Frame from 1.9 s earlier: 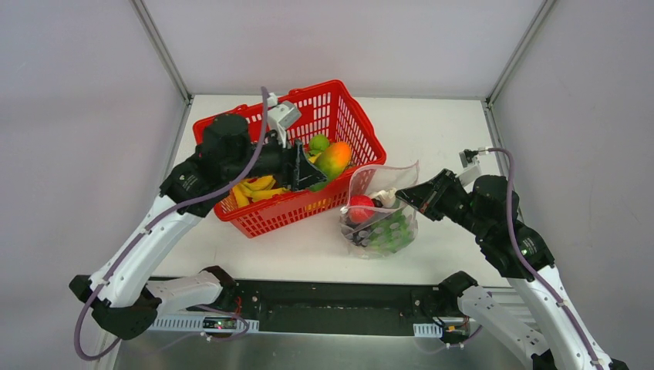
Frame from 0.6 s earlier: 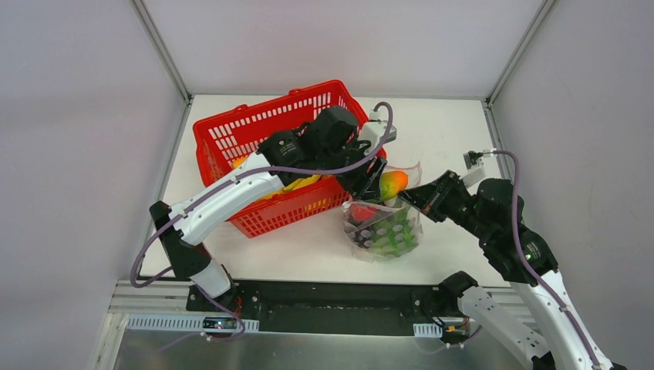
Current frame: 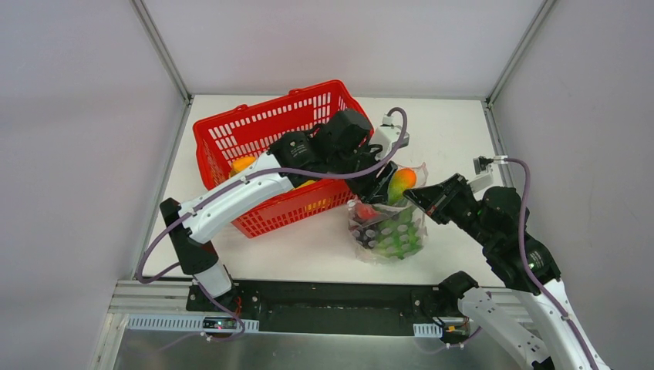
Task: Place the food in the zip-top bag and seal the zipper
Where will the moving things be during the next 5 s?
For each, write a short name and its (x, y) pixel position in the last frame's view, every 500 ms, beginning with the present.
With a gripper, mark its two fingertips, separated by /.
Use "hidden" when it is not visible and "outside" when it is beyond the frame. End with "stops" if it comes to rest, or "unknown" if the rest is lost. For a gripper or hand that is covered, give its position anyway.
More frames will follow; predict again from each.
orange-green mango: (401, 185) (408, 194) (403, 193) (403, 194) (404, 194) (404, 194) (395, 188) (383, 191) (382, 197) (379, 202) (377, 206)
clear zip-top bag of produce: (388, 216) (394, 221) (394, 219) (395, 219) (396, 219) (396, 219) (380, 206) (370, 209) (370, 212) (366, 216) (362, 220)
robot's left gripper: (381, 189)/(389, 201) (392, 203)/(395, 208) (369, 180)/(382, 201) (335, 216)/(351, 233) (354, 204)/(366, 215) (361, 205)/(361, 205) (359, 197)/(359, 197) (348, 212)/(348, 212) stops
robot's right gripper: (405, 190)/(406, 190) (405, 189)/(406, 189) (409, 188)/(409, 188) (409, 188)/(410, 188) (408, 187)/(408, 187) (408, 187)/(408, 187) (407, 185)/(407, 185) (403, 183)/(408, 186) (402, 174)/(413, 170) (377, 205)/(383, 168) (363, 206)/(353, 170)

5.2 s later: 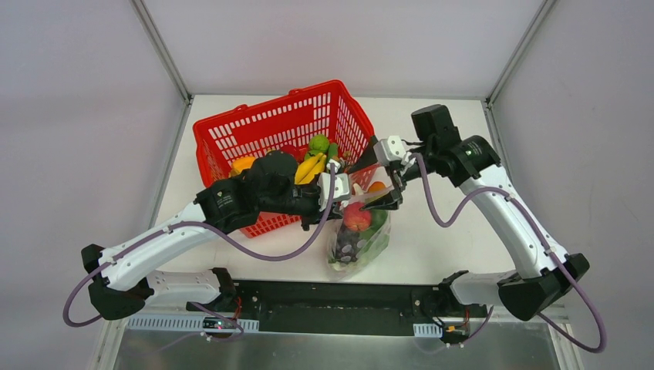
orange-green mango: (376, 206) (376, 208) (376, 212) (375, 212) (375, 211) (376, 217) (376, 223) (372, 232) stops
clear zip-top bag of produce: (361, 222) (360, 225) (358, 226) (354, 226) (350, 222) (352, 226) (352, 231) (345, 239) stops
robot's left gripper: (345, 216)/(345, 216) (344, 216)/(344, 217) (342, 216)/(342, 216) (344, 200)/(350, 222) (350, 189)/(354, 196) (355, 200)/(355, 200) (352, 210)/(352, 210) (344, 216)/(344, 216) stops
robot's right gripper: (359, 208)/(347, 174) (346, 213)/(335, 191) (349, 208)/(347, 202) (348, 199)/(348, 199) (353, 194)/(353, 194) (357, 206)/(363, 175) (363, 194)/(368, 166) (378, 204)/(382, 181) (372, 205)/(372, 194) (372, 200)/(372, 200) (372, 215)/(374, 190)

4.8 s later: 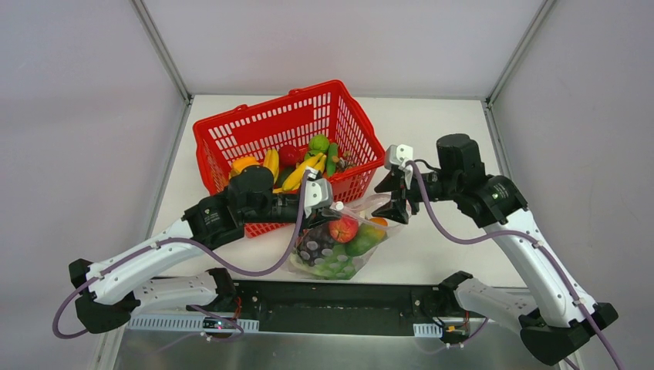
orange-green mango: (368, 235) (370, 236) (367, 237) (365, 223) (369, 218) (371, 217) (371, 218) (371, 221) (371, 222) (369, 221) (370, 232)
clear zip-top bag of produce: (341, 238) (344, 239) (347, 236) (346, 224) (346, 227) (346, 226) (347, 226) (347, 227) (347, 228) (346, 229) (354, 230)
robot's left gripper: (343, 216)/(343, 216) (344, 220)/(344, 220) (340, 213)/(340, 213) (337, 196)/(337, 196) (343, 200)/(343, 200) (345, 201)/(345, 201) (345, 202)/(345, 202) (345, 200)/(346, 204) (347, 197)/(347, 197) (342, 196)/(342, 196) (337, 191)/(340, 199)
robot's right gripper: (372, 212)/(375, 191) (369, 214)/(370, 192) (374, 199)/(374, 199) (371, 204)/(380, 179) (352, 183)/(354, 161) (342, 197)/(341, 182) (340, 197)/(339, 187) (340, 193)/(340, 193) (341, 192)/(341, 192) (343, 194)/(343, 193) (352, 196)/(352, 195)

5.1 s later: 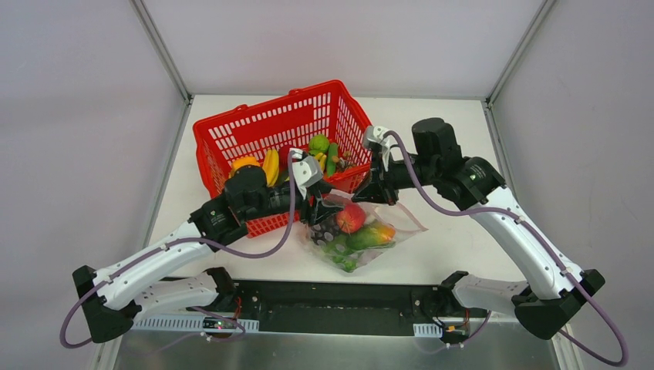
orange-green mango: (371, 236) (371, 236) (367, 234) (363, 231) (354, 229) (349, 229) (351, 228) (355, 228) (378, 223) (430, 192) (358, 247)
clear zip-top bag of produce: (358, 231) (358, 232) (354, 232) (351, 230) (342, 228) (339, 227) (340, 228) (343, 228) (366, 220) (423, 188) (362, 227)
robot's left gripper: (337, 188)/(344, 205) (349, 197)/(349, 197) (333, 198)/(333, 198) (324, 192)/(324, 192) (310, 184)/(310, 184) (305, 183)/(305, 183) (306, 184)/(306, 184) (312, 189)/(312, 190) (299, 177)/(320, 205) (288, 175)/(310, 203) (280, 177)/(304, 203)
robot's right gripper: (352, 196)/(353, 196) (352, 197)/(352, 197) (355, 202)/(355, 202) (368, 208)/(368, 207) (377, 212)/(378, 211) (389, 215)/(389, 214) (376, 219)/(388, 200) (354, 206)/(358, 200) (380, 199)/(380, 199) (430, 155)/(430, 155) (383, 233)/(390, 219)

